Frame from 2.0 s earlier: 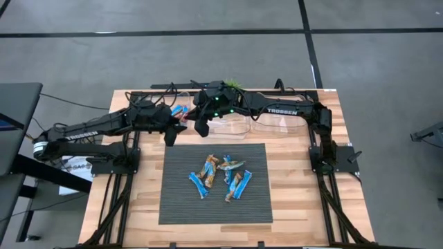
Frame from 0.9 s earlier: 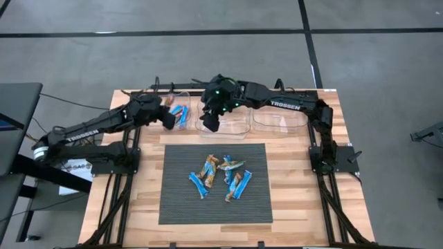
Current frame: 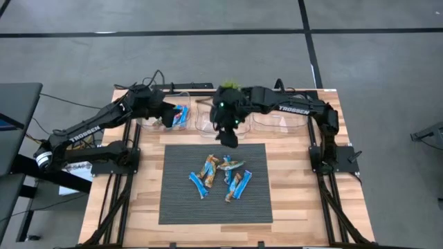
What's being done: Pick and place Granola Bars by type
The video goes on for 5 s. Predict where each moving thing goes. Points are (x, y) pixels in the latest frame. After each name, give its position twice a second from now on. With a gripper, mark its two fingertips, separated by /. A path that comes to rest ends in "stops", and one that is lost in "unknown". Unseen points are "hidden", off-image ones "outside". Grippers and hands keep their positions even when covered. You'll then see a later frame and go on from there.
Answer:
blue and tan granola bar: (231, 165) (231, 165) (231, 165) (231, 165) (224, 159) (220, 131) (226, 121) (227, 127) stops
robot's left gripper: (176, 106)/(180, 110) (186, 122)/(188, 128) (190, 128)/(193, 132) (190, 129)/(193, 133) (190, 128)/(193, 131) (187, 126)/(191, 129) (187, 126)/(191, 130) (193, 132)/(196, 136) (199, 155)/(202, 157) (202, 165)/(206, 167) (205, 169)/(208, 171)
robot's right gripper: (217, 140)/(216, 132) (244, 157)/(244, 149) (243, 164)/(242, 156) (241, 168)/(239, 161) (238, 169)/(238, 168) (227, 126)/(227, 126) (232, 118)/(234, 115) (231, 136)/(231, 128) (240, 155)/(238, 147) stops

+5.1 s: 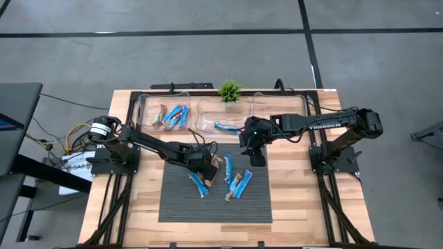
blue and tan granola bar: (209, 166) (210, 161) (206, 118) (209, 120) (210, 121) (211, 121) (211, 121) (211, 121) (211, 120) hidden hidden
robot's left gripper: (205, 169)/(208, 171) (209, 166)/(209, 166) (207, 124)/(207, 124) (207, 118)/(210, 119) (209, 150)/(212, 153) (207, 173)/(212, 175) (208, 175)/(213, 177) (210, 176)/(212, 178) (218, 154)/(219, 155) (222, 120)/(222, 121) (218, 114)/(221, 117)
robot's right gripper: (242, 154)/(241, 148) (242, 154)/(241, 148) (240, 153)/(239, 147) (239, 152)/(239, 146) (239, 152)/(239, 145) (240, 152)/(239, 146) (240, 152)/(240, 146) (240, 152)/(239, 146) (238, 141)/(238, 135) (243, 117)/(245, 111) (243, 117)/(246, 111)

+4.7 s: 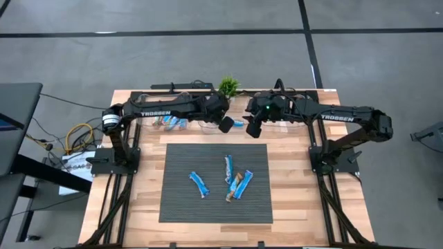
blue and tan granola bar: (233, 187) (233, 187) (233, 187) (233, 187) (233, 187) (233, 187) (233, 187) (232, 188) (228, 188) (228, 168) (228, 161)
robot's left gripper: (221, 115)/(222, 115) (217, 114)/(222, 118) (218, 125)/(220, 129) (209, 154)/(210, 157) (205, 163)/(206, 166) (205, 165)/(206, 168) (205, 165)/(206, 168) (205, 165)/(206, 167) (205, 165)/(206, 167) (205, 164)/(206, 167) (205, 161)/(207, 164)
robot's right gripper: (243, 117)/(245, 111) (243, 120)/(245, 114) (256, 143)/(256, 137) (259, 174)/(257, 168) (246, 178)/(245, 172) (240, 176)/(239, 171) (241, 176)/(239, 171) (237, 181)/(235, 177) (237, 181)/(237, 181) (233, 167)/(233, 167) (235, 163)/(235, 163)

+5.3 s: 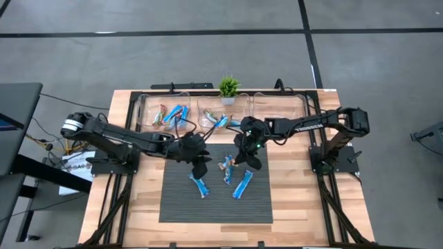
blue and tan granola bar: (228, 164) (226, 162) (225, 160) (224, 157) (222, 153) (220, 137) (216, 115) stops
robot's left gripper: (209, 155)/(211, 160) (222, 159)/(224, 168) (224, 152)/(226, 161) (226, 156)/(227, 158) (225, 153)/(226, 155) (226, 132)/(226, 133) (219, 106)/(220, 107) (219, 110)/(222, 114) (201, 142)/(203, 144) (184, 167)/(185, 170) (183, 168)/(184, 172)
robot's right gripper: (235, 164)/(235, 164) (233, 163)/(233, 163) (227, 160)/(227, 160) (226, 158)/(226, 158) (230, 152)/(230, 149) (238, 129)/(239, 121) (245, 117)/(246, 110) (251, 131)/(251, 125) (256, 152)/(258, 149) (251, 175)/(255, 175) (238, 188)/(243, 187)

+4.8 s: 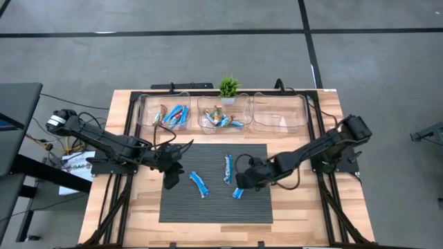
robot's left gripper: (183, 168)/(184, 172) (183, 168)/(184, 172) (183, 168)/(184, 172) (183, 167)/(184, 172) (184, 167)/(184, 172) (184, 167)/(184, 172) (183, 167)/(184, 172) (183, 167)/(184, 172) (183, 167)/(184, 172) (185, 165)/(186, 169) (187, 160)/(188, 164)
robot's right gripper: (244, 186)/(249, 185) (232, 185)/(239, 185) (210, 177)/(216, 179) (228, 179)/(237, 180) (240, 180)/(248, 183) (239, 182)/(247, 185) (242, 182)/(248, 184) (241, 184)/(245, 186) (235, 169)/(236, 169) (252, 113)/(253, 113) (276, 106)/(276, 106)

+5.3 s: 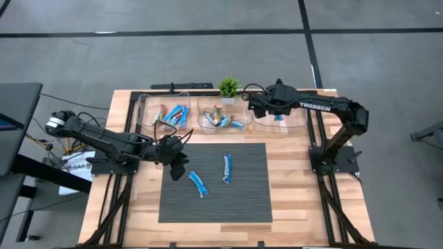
blue granola bar: (276, 111) (264, 117) stops
blue granola bar: (227, 169) (227, 169) (227, 169) (227, 169) (228, 169) (228, 168) hidden (264, 111) (265, 113) stops
robot's left gripper: (188, 158)/(189, 161) (189, 157)/(191, 160) (189, 157)/(191, 160) (188, 159)/(189, 163) (187, 162)/(188, 167) (187, 162)/(188, 166) (190, 162)/(191, 166) (195, 149)/(197, 153) (195, 149)/(197, 153) (186, 169)/(185, 173) (189, 176)/(186, 182)
robot's right gripper: (276, 106)/(280, 105) (260, 116)/(269, 113) (236, 149)/(245, 147) (221, 170)/(230, 167) (223, 171)/(231, 168) (227, 169)/(228, 169) (242, 137)/(242, 137) (268, 107)/(268, 107) (269, 107)/(274, 105) (242, 127)/(250, 121) (227, 160)/(233, 152)

